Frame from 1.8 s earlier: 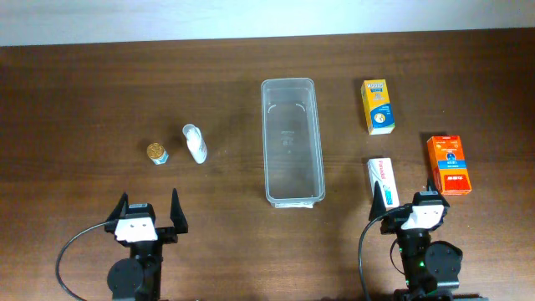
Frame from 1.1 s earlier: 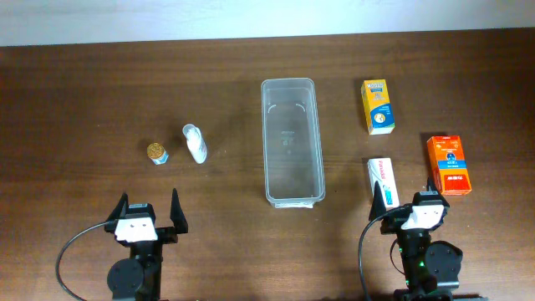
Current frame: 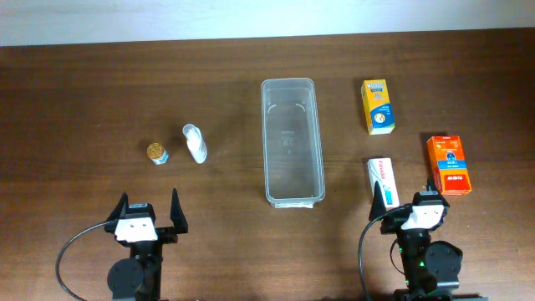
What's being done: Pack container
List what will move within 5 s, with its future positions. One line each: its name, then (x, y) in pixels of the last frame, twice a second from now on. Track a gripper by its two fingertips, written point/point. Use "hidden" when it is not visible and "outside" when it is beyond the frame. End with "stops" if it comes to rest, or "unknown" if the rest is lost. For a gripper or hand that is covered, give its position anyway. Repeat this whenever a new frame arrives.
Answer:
robot's right gripper: (378, 182)/(423, 180) (378, 182)/(423, 180) (378, 182)/(423, 180) (378, 182)/(423, 180) (378, 182)/(423, 180) (377, 183)/(422, 180) (387, 172)/(438, 166) (409, 141)/(465, 136) (472, 132)/(526, 140) (464, 131)/(508, 130) (443, 146)/(480, 142)

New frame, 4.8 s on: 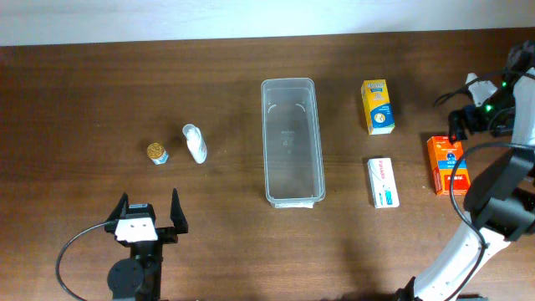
robot's right gripper: (451, 140)/(489, 136) (442, 154)/(479, 154) (438, 149)/(476, 152) (437, 159)/(475, 164) (458, 140)/(503, 144) (445, 163)/(486, 163) (437, 167)/(476, 166) (430, 168)/(466, 168) (428, 168)/(465, 169) (431, 169)/(460, 171) (435, 170)/(457, 172)

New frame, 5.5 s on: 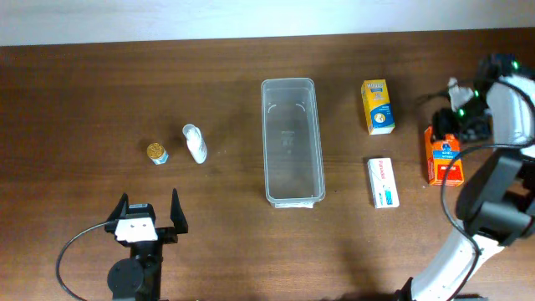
orange medicine box: (444, 156) (444, 156) (444, 156) (444, 156) (442, 155) (440, 151) (424, 132) (358, 109) (293, 108) (291, 110) (287, 119)
robot's right gripper: (430, 139)/(455, 140) (425, 123)/(455, 121) (439, 143)/(470, 147) (423, 153)/(454, 157) (425, 156)/(447, 159) (426, 159)/(445, 161) (415, 130)/(434, 132) (330, 111)/(349, 110) (280, 109)/(300, 109) (278, 110)/(298, 111) (273, 119)/(293, 120)

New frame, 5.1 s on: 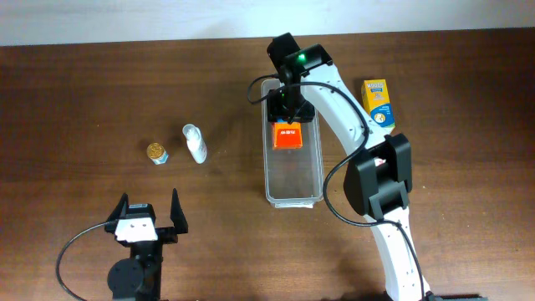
robot's right gripper: (272, 120)/(294, 120) (272, 125)/(293, 125) (271, 123)/(293, 124) (271, 124)/(295, 124) (290, 76)/(318, 80) (372, 68)/(402, 74) (365, 105)/(393, 106) (365, 104)/(391, 104) (367, 103)/(391, 103) (366, 100)/(390, 100) (367, 105)/(386, 105)

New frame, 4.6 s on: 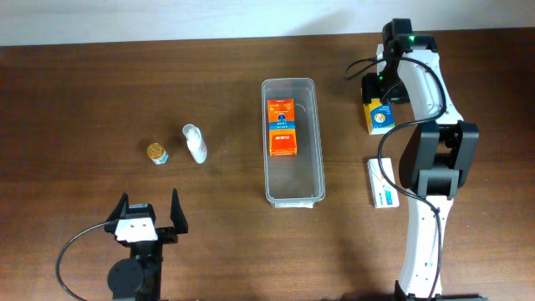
yellow and blue medicine box: (378, 107) (379, 107) (378, 110) (369, 84) (307, 89) (295, 108) (288, 118) (285, 121) (283, 123) stops
robot's right gripper: (366, 101)/(390, 101) (368, 104)/(385, 104) (367, 106)/(383, 106) (361, 76)/(378, 78) (294, 85)/(311, 86) (278, 110)/(296, 109) (277, 118)/(295, 118) (273, 115)/(290, 115) (268, 119)/(288, 119) (268, 116)/(290, 116) (308, 72)/(334, 75)

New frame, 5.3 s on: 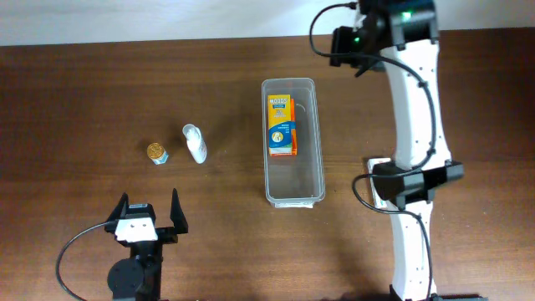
white Panadol box: (383, 182) (383, 182) (383, 182) (383, 182) (383, 182) (383, 182) (382, 182) (381, 182) (378, 174) (371, 151) (368, 136)
robot's right gripper: (335, 57)/(364, 61) (395, 107)/(432, 115) (378, 180)/(417, 182) (366, 181)/(401, 182) (364, 183)/(397, 182) (363, 189)/(395, 187) (365, 189)/(391, 188) (368, 189)/(388, 188) (371, 187)/(386, 186) (371, 146)/(389, 147) (327, 151)/(346, 152)

